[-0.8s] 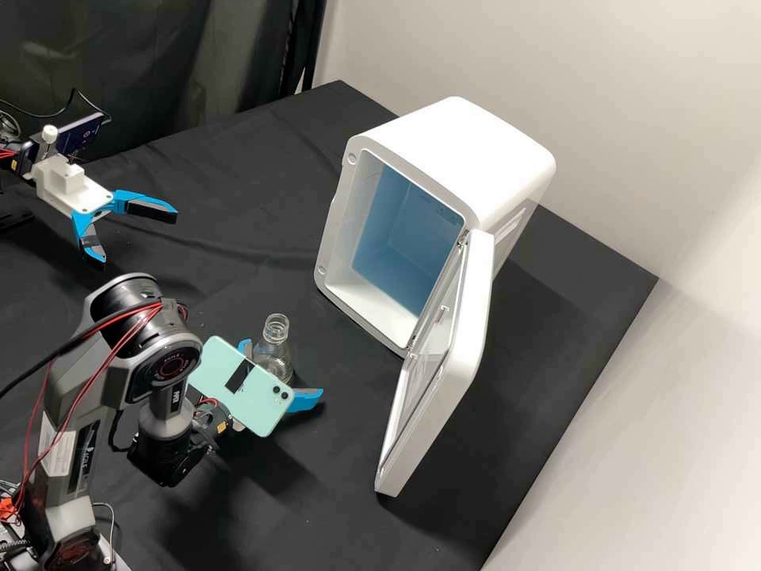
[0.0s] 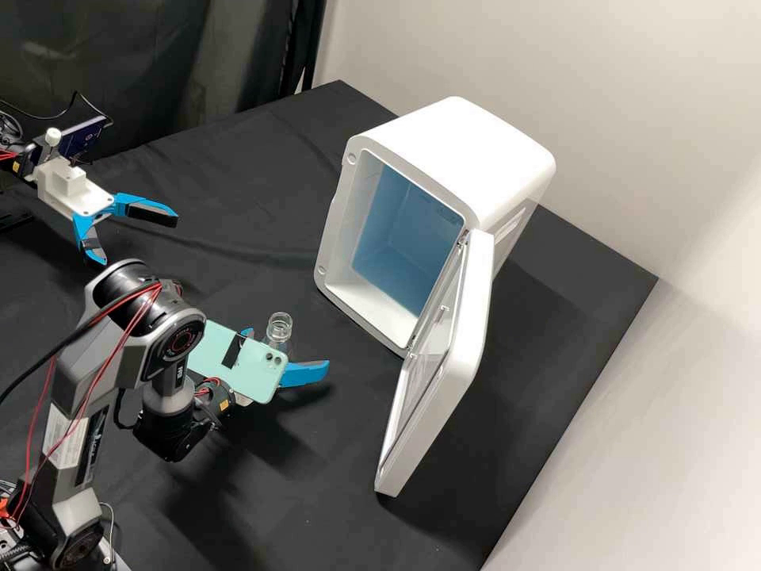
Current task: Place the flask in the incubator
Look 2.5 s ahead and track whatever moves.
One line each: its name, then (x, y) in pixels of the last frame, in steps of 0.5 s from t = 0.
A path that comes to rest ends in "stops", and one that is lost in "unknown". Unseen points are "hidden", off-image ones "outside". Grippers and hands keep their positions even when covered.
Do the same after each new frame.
robot's right gripper: (288, 371) (289, 371) (288, 372) (288, 372) (286, 371) (315, 368)

